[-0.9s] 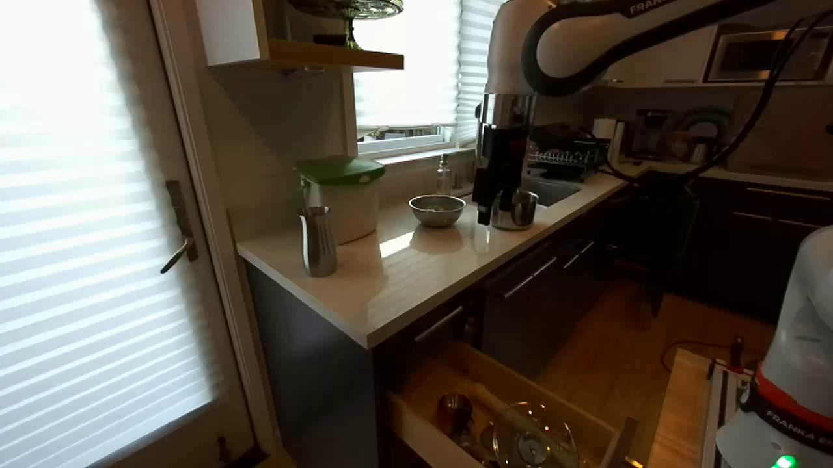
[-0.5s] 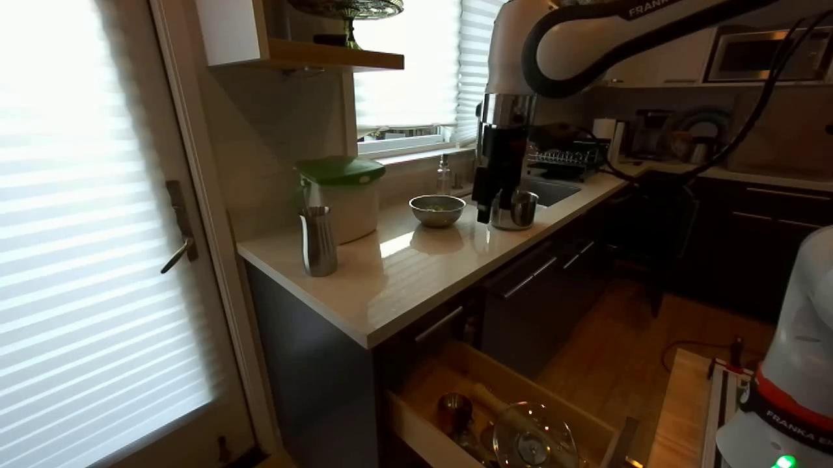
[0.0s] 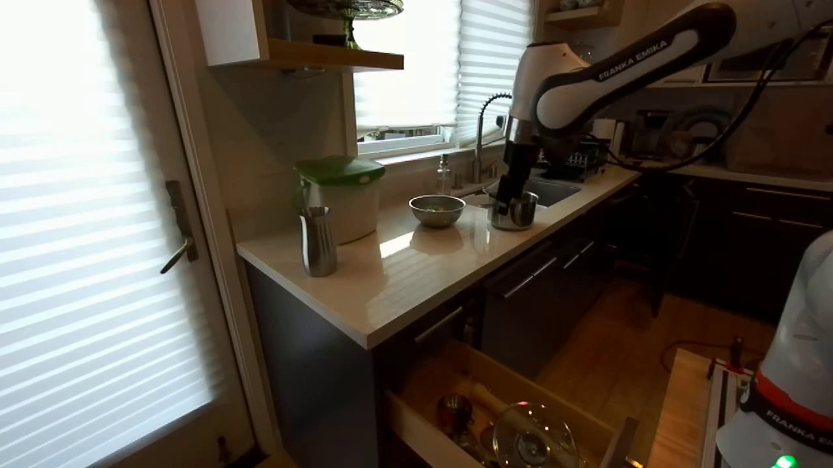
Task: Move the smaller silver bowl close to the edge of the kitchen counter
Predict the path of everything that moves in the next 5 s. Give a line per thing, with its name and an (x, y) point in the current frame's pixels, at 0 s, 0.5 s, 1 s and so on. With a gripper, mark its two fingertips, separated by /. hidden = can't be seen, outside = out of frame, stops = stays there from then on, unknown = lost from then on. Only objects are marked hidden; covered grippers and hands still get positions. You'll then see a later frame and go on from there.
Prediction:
small silver bowl: (437, 211) (437, 211) (437, 211) (437, 211) (437, 211) (437, 211) (437, 211) (437, 211) (437, 209) (431, 198) (431, 192)
gripper: (516, 198)/(504, 213) (518, 201)/(513, 217) (518, 200)/(513, 216) (478, 173)/(477, 193) (437, 185)/(441, 204) (446, 189)/(451, 206) (444, 195)/(448, 211) (443, 213)/(445, 223) (441, 219)/(441, 220) (433, 210)/(433, 211) (433, 199)/(433, 200)

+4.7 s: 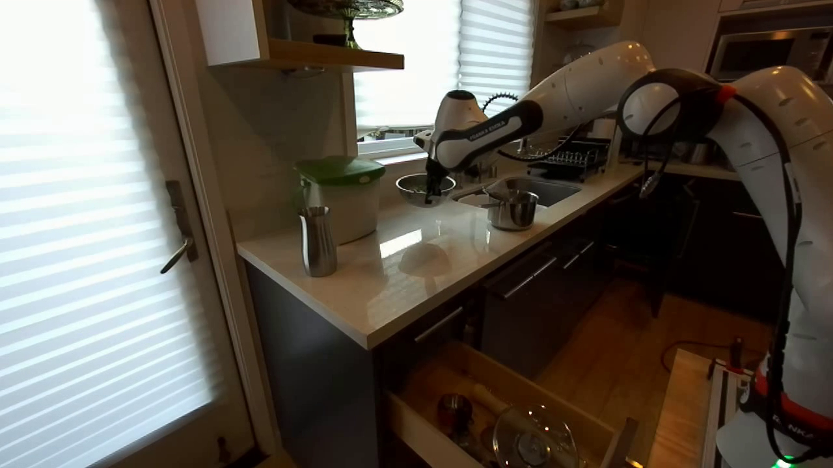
small silver bowl: (426, 190) (436, 193) (439, 203) (433, 210) (431, 208) (433, 211) (433, 219) (436, 227) (441, 237) stops
gripper: (429, 200)/(429, 202) (440, 203)/(440, 204) (442, 207)/(442, 208) (440, 227)/(440, 228) (429, 216)/(430, 217) (422, 226)/(421, 228) (421, 229)/(420, 230) (419, 237)/(418, 238) (424, 253)/(423, 254) stops

